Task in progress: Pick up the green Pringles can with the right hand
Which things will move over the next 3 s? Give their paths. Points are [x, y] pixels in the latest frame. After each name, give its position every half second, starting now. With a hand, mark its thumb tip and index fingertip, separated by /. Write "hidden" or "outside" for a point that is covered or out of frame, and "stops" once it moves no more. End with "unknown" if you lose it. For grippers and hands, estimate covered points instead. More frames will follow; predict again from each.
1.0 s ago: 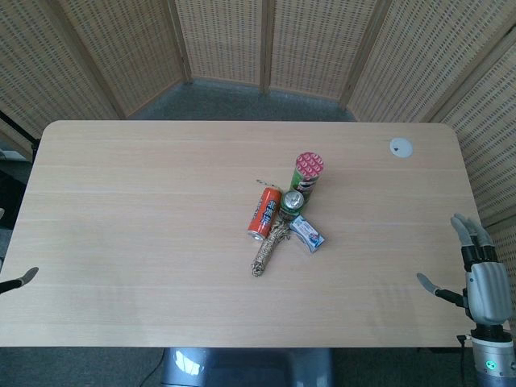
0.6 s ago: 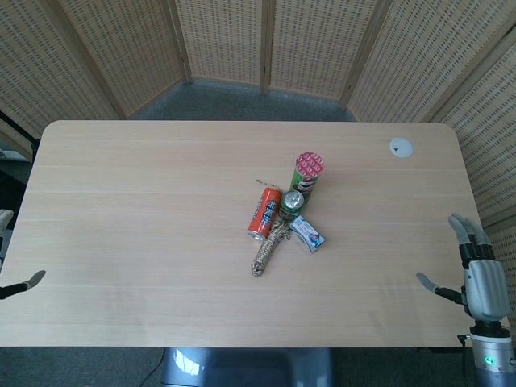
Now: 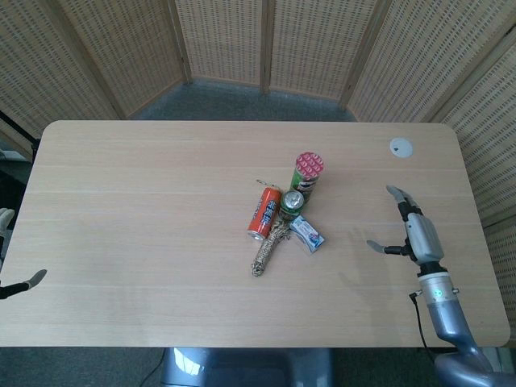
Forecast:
green Pringles can with pink lid: [305, 181] [305, 181] [305, 181] [305, 181] [304, 180] [301, 177] [306, 140]
left robot hand: [46, 271]/[13, 211] [41, 267]/[8, 210] [42, 264]/[10, 209] [41, 264]/[9, 208] [37, 263]/[3, 207] [40, 263]/[6, 207] [44, 264]/[10, 207]
right robot hand: [368, 241]/[387, 186] [343, 206]/[364, 161] [317, 186]/[337, 145] [292, 186]/[312, 143] [288, 180]/[304, 147] [289, 173]/[310, 149] [296, 132]/[311, 106]

